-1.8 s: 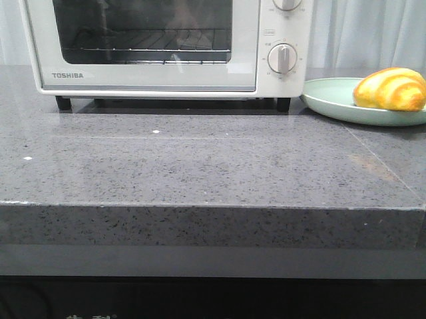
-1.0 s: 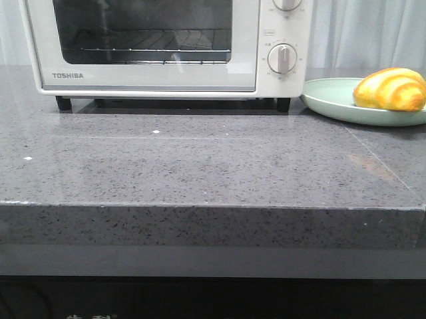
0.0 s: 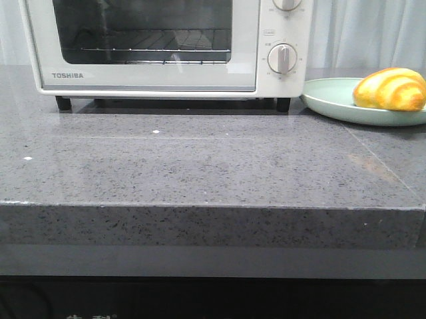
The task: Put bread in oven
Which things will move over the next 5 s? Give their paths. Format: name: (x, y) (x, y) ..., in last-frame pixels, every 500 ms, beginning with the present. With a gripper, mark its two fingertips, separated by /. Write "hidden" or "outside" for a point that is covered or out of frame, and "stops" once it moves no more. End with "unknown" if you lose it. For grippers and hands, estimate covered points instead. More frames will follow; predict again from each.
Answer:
white oven door with glass window: (143, 28) (143, 28) (143, 28) (143, 28) (143, 28) (143, 28) (136, 31) (133, 112) stops
robot's left gripper: outside outside outside outside outside outside outside (84, 99)/(84, 99) (2, 27)/(2, 27) outside outside

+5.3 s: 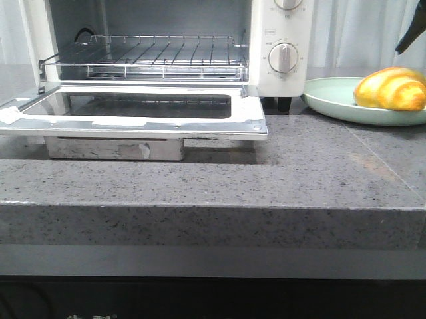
yellow croissant bread: (391, 90) (391, 90) (396, 68) (401, 45) (321, 42) (172, 16) (147, 27) (152, 38) stops
robot's right gripper: (409, 45)/outside (395, 67)/outside (396, 74)/(419, 89) (414, 20)/outside (321, 6)/(348, 30) outside/(203, 2) (155, 3)/(175, 23) outside/(183, 32) outside outside outside

